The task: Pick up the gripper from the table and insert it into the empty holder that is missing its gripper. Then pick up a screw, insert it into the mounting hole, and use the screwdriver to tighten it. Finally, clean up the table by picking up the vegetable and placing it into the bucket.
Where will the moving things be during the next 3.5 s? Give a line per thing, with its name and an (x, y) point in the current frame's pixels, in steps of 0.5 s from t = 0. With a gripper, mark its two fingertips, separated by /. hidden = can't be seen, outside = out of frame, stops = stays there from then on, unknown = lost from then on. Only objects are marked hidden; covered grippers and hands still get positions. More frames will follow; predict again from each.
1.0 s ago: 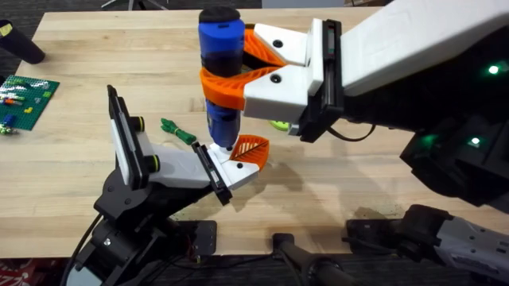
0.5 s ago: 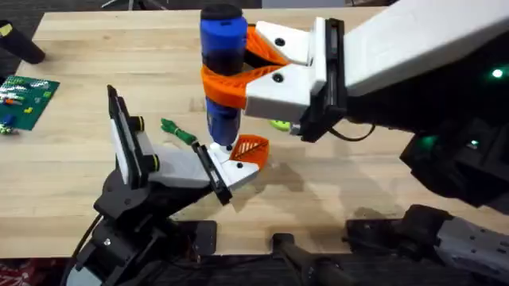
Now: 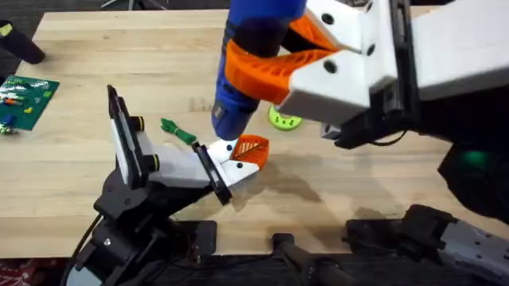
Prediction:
blue electric screwdriver: (254, 49) (247, 55) (240, 61) (235, 69) (235, 71) (234, 73) (240, 57) (246, 40)
right gripper: (228, 53)/(249, 3) (223, 56)/(243, 12) (218, 59)/(236, 21) (214, 63)/(231, 31) (215, 64)/(231, 33) (213, 68)/(230, 35) outside outside

